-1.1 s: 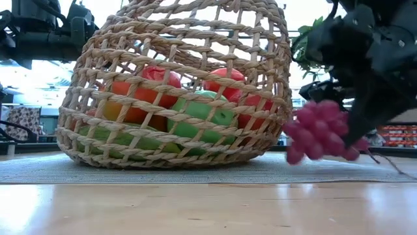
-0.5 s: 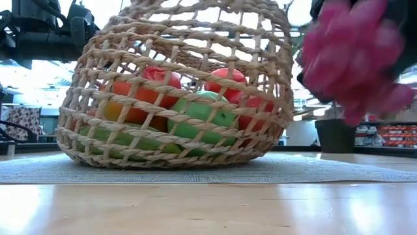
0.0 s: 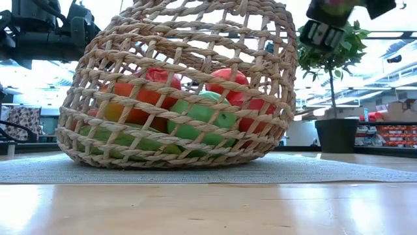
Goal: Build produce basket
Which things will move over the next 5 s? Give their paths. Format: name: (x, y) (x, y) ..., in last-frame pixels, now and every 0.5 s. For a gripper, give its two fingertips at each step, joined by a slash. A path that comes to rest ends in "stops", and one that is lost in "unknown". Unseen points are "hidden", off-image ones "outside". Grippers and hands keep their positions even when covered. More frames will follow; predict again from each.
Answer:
purple grape bunch: (338, 0) hidden hidden hidden hidden (193, 68) stops
robot's left gripper: (137, 56)/(134, 45) (137, 56)/(134, 45) (137, 56)/(134, 45) (137, 56)/(134, 45) (137, 56)/(134, 45) (137, 56)/(134, 45) (137, 56)/(134, 45) (137, 56)/(134, 45) (136, 54)/(133, 43) (126, 77)/(115, 67) (122, 77)/(111, 68)
robot's right gripper: outside outside outside outside outside (209, 36)/(209, 42) (223, 4)/(222, 20) outside/(276, 12) (328, 14)/(309, 41) (335, 34)/(318, 61) (336, 33)/(319, 63)

